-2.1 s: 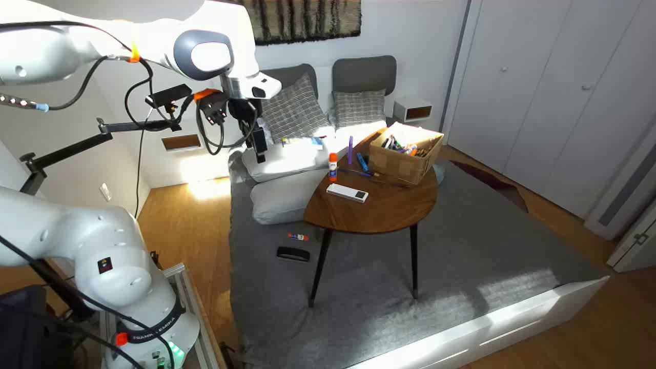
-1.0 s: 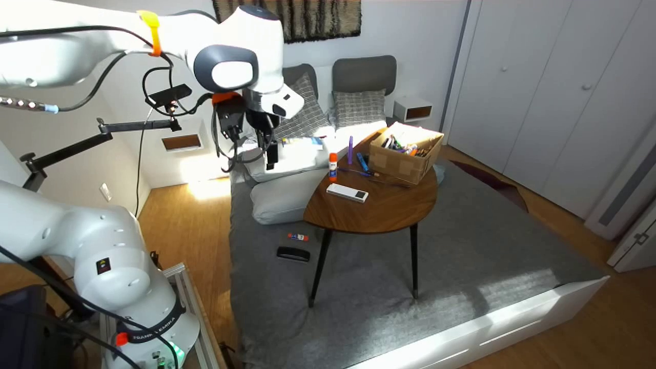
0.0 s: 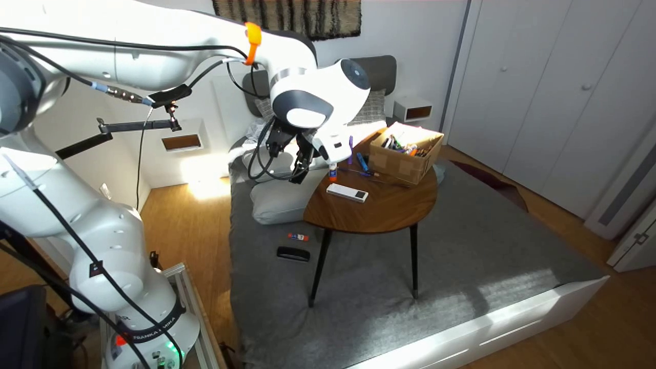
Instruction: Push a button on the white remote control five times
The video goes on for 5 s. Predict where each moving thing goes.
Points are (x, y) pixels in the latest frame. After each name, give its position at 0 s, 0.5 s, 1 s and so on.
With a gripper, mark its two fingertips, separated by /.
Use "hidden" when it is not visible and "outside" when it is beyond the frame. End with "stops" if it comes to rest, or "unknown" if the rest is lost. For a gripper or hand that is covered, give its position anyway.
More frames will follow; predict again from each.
gripper: (293, 183)/(300, 159) (293, 182)/(300, 158) (308, 184)/(317, 169) (327, 177)/(330, 174) (334, 177)/(335, 176) (336, 180)/(336, 180) (337, 184)/(337, 184) (339, 186)/(339, 186) stops

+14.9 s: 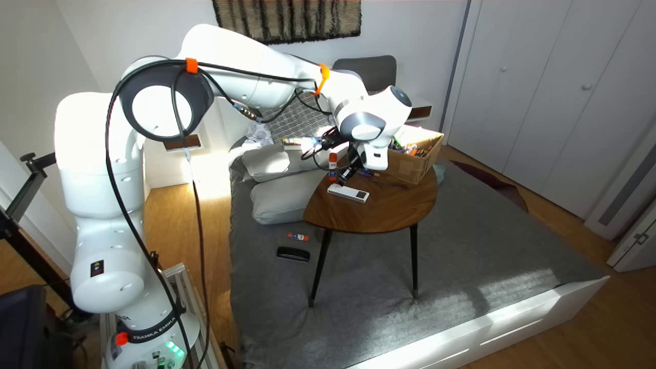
gripper: (341, 186)/(342, 186) (340, 190)/(341, 190) (339, 191)/(340, 191) (341, 183)/(341, 183) (347, 180)/(347, 180) (347, 185)/(347, 185) (345, 188)/(345, 188) (344, 189)/(344, 189) (343, 191)/(343, 190) (344, 187)/(344, 187) (348, 179)/(351, 175)

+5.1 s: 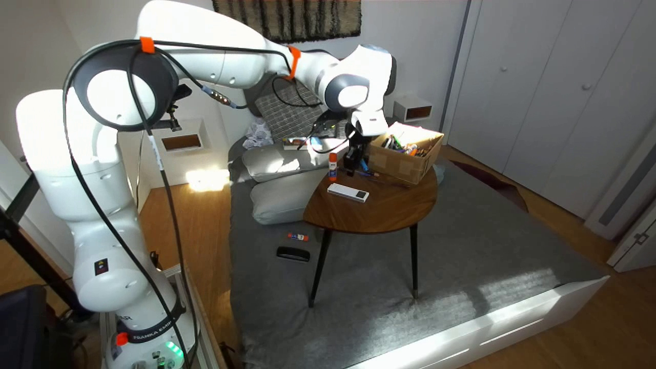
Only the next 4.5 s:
gripper: (351, 177)/(356, 170) (352, 163)/(359, 149) (329, 156)/(331, 142) (324, 153)/(325, 140) stops

